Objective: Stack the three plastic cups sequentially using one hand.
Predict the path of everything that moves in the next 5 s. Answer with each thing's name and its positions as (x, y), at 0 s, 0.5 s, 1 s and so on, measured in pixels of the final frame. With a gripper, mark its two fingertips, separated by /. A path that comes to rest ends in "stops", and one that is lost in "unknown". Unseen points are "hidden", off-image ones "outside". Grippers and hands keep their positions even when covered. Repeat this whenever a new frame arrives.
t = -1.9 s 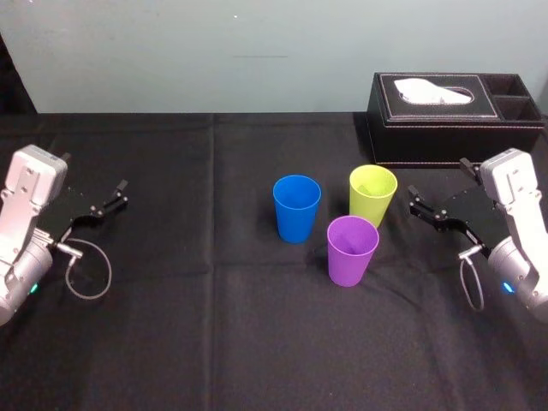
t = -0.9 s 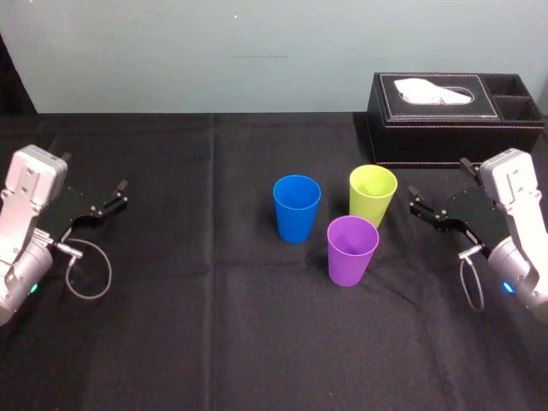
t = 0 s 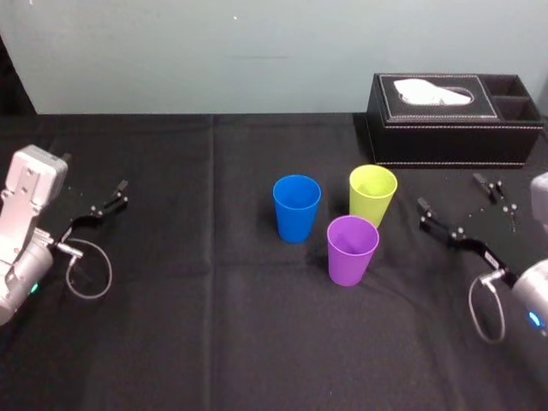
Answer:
purple plastic cup: (352, 250) (352, 250) (352, 250) (352, 249) (351, 249) (351, 249) (352, 248) (343, 223) (332, 192) (320, 160) (310, 165)
robot's right gripper: (420, 202)/(470, 180) (387, 269)/(431, 245) (350, 278)/(392, 250) (340, 267)/(382, 241) (327, 254)/(369, 228) (319, 249)/(360, 225) (322, 247)/(358, 227) (325, 234)/(356, 215) (318, 186)/(350, 165) (292, 158)/(323, 138) (279, 161)/(308, 141)

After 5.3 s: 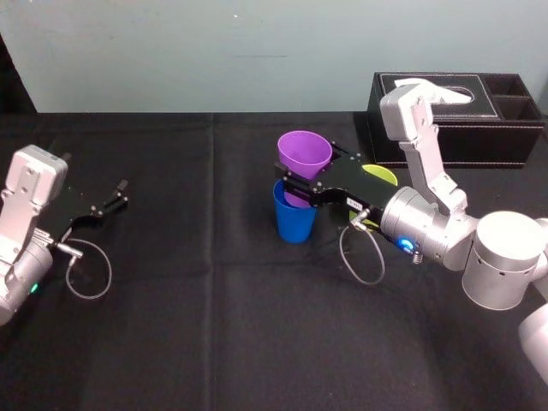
purple plastic cup: (303, 168) (301, 176) (298, 182) (297, 190) (297, 199) stops
robot's right gripper: (277, 166)/(306, 146) (275, 176)/(304, 155) (272, 182)/(300, 162) (269, 185)/(306, 158) (276, 176)/(315, 147) (306, 199)/(348, 168) (352, 239)/(396, 212) (368, 251)/(411, 229) (369, 232)/(412, 213) (361, 217)/(403, 199) (350, 211)/(390, 194)

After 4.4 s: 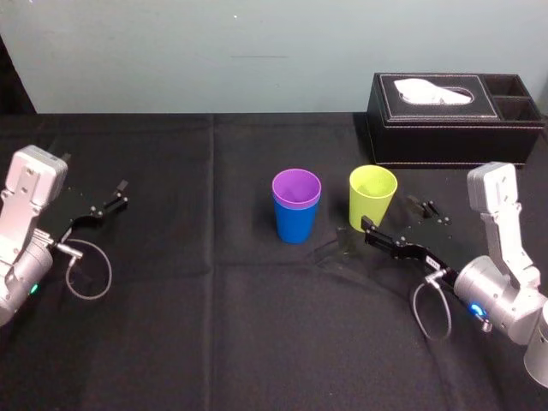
lime green plastic cup: (372, 198) (372, 198) (372, 198) (372, 198) (370, 197) (370, 192) (371, 164) (359, 124) (338, 133) (317, 143) (304, 151)
robot's right gripper: (363, 219)/(405, 201) (351, 212)/(392, 195) (349, 203)/(390, 186) (343, 200)/(384, 183) (342, 199)/(382, 183) (347, 197)/(377, 185) (350, 161)/(381, 146) (330, 119)/(362, 103) (287, 125)/(318, 108) (278, 145)/(307, 128) (280, 153)/(309, 136)

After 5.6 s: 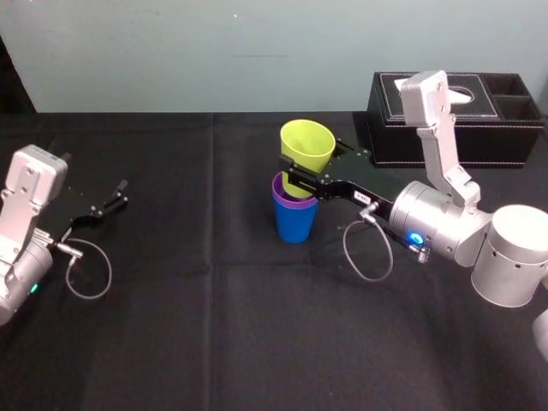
lime green plastic cup: (306, 158) (301, 164) (299, 169) (297, 175) (296, 196) stops
robot's right gripper: (281, 159)/(311, 143) (279, 166)/(307, 149) (274, 177)/(302, 159) (274, 178)/(303, 160) (270, 182)/(308, 157) (278, 176)/(317, 152) (339, 158)/(387, 143) (361, 189)/(409, 180) stops

